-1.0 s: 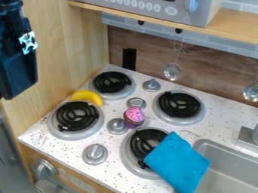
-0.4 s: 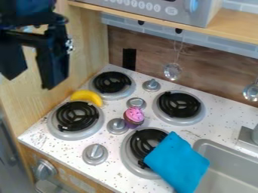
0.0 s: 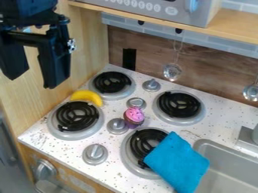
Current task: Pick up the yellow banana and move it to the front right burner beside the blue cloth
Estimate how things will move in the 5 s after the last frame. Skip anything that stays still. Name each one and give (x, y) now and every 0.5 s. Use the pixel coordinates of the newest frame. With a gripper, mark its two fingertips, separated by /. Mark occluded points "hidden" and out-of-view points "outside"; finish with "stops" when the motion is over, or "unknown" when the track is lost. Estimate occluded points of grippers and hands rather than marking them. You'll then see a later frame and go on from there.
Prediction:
yellow banana: (87, 97) (87, 97) (87, 97) (87, 97) (87, 97) (87, 97) (87, 97) (88, 95) (90, 94) (92, 94) (98, 94)
black robot gripper: (12, 80)/(50, 88) (45, 84)/(77, 92) (67, 89)/(96, 93) (69, 93)/(95, 91) (77, 98)/(99, 92) (77, 99)/(96, 92) (77, 101)/(93, 91) (78, 100)/(92, 91) (79, 99)/(92, 90) (83, 97)/(94, 89) (89, 96)/(100, 89)

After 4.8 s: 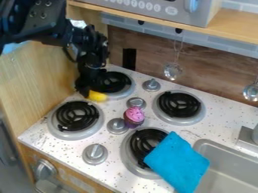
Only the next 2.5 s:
yellow banana: (94, 94) (104, 93) (114, 92) (124, 95) (136, 113) (149, 131)
black robot gripper: (86, 97)/(96, 89) (95, 95)/(106, 89) (103, 94)/(117, 88) (113, 96)/(128, 91) (127, 112)/(142, 112) (142, 128)/(156, 132)

